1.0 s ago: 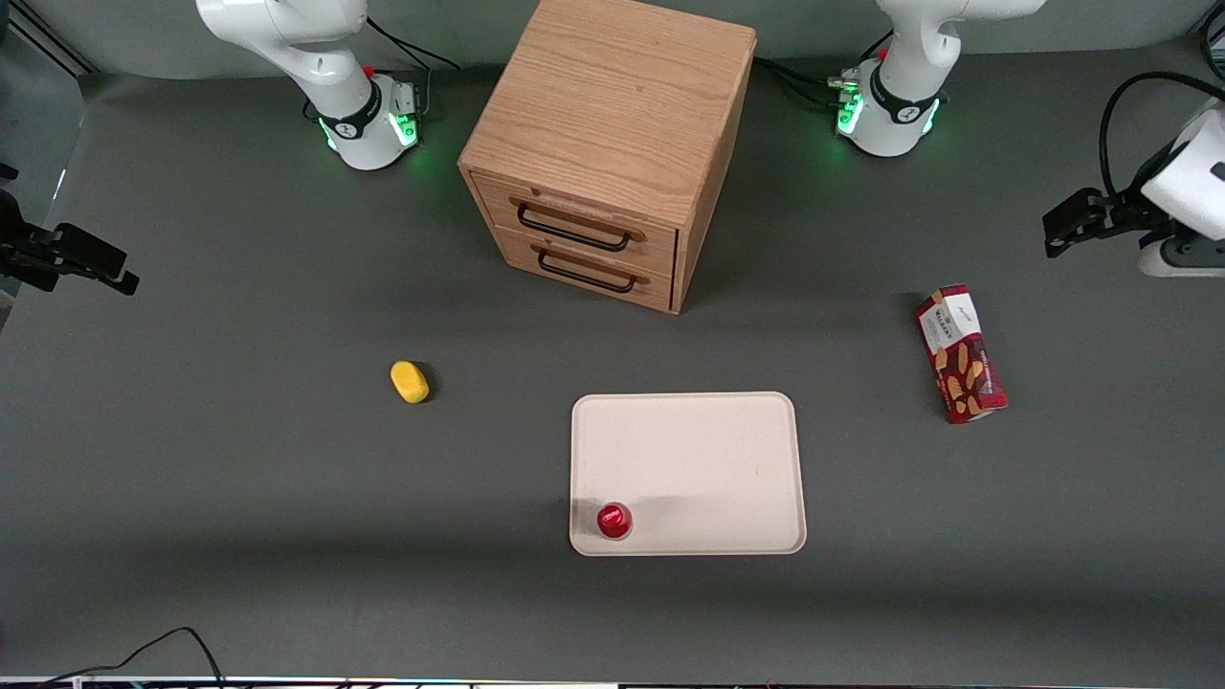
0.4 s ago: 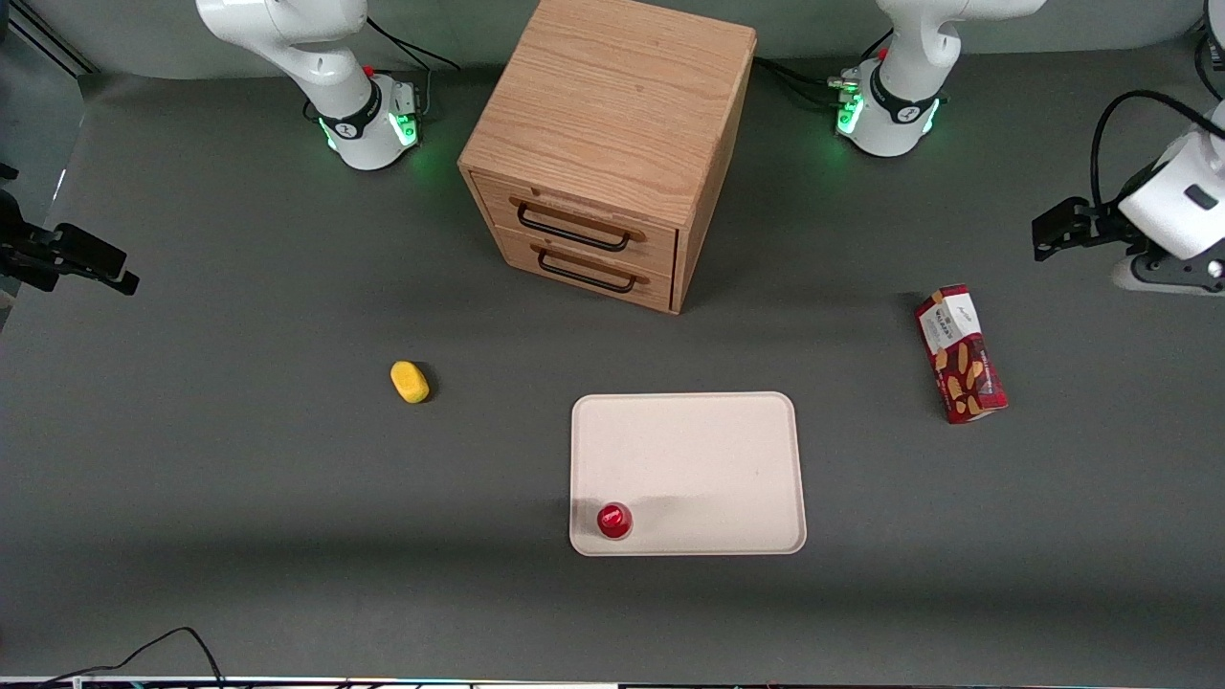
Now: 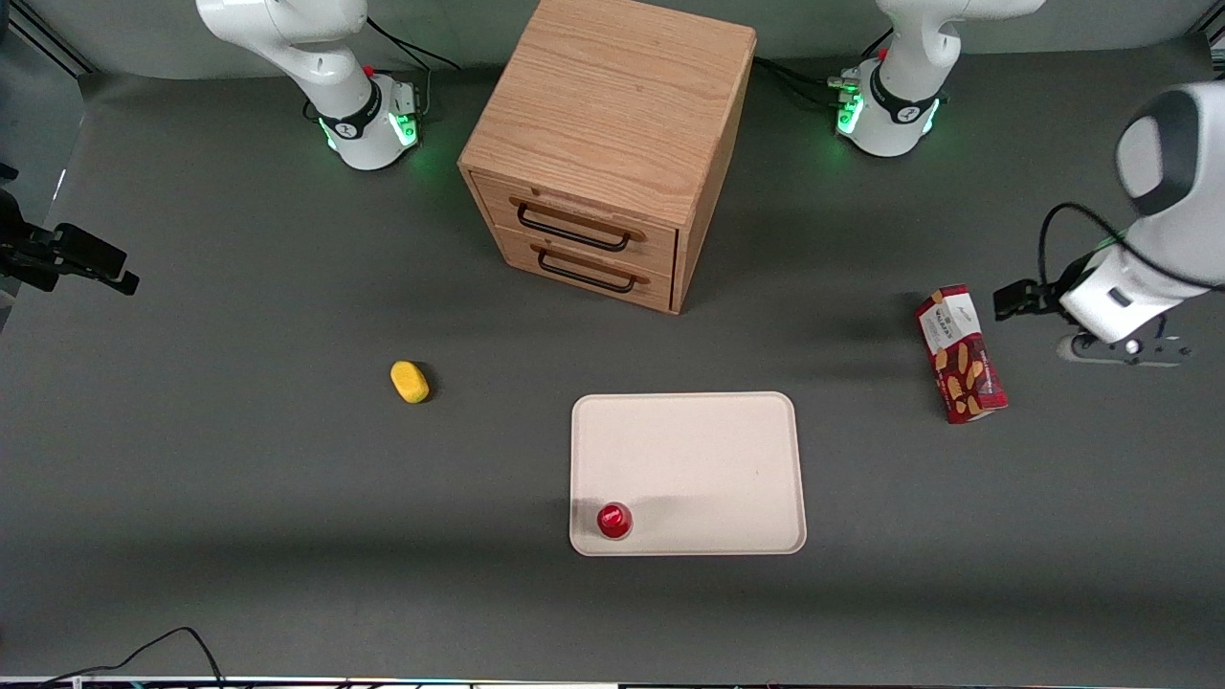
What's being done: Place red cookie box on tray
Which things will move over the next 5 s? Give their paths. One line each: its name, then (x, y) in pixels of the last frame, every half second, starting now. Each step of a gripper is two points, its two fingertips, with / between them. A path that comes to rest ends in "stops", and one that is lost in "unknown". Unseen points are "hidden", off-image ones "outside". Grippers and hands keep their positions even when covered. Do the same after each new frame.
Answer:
red cookie box: (961, 354) (961, 354) (955, 358) (950, 339) (895, 365) (806, 422) (755, 457) stops
gripper: (998, 316)/(1065, 319) (947, 358)/(1002, 359) (944, 364)/(970, 365) (953, 353)/(957, 353) (876, 331)/(879, 330) (781, 431)/(783, 430) (758, 466)/(761, 465) (748, 470)/(775, 461) (797, 393)/(861, 382) (919, 326)/(988, 324) (1028, 275)/(1100, 275)

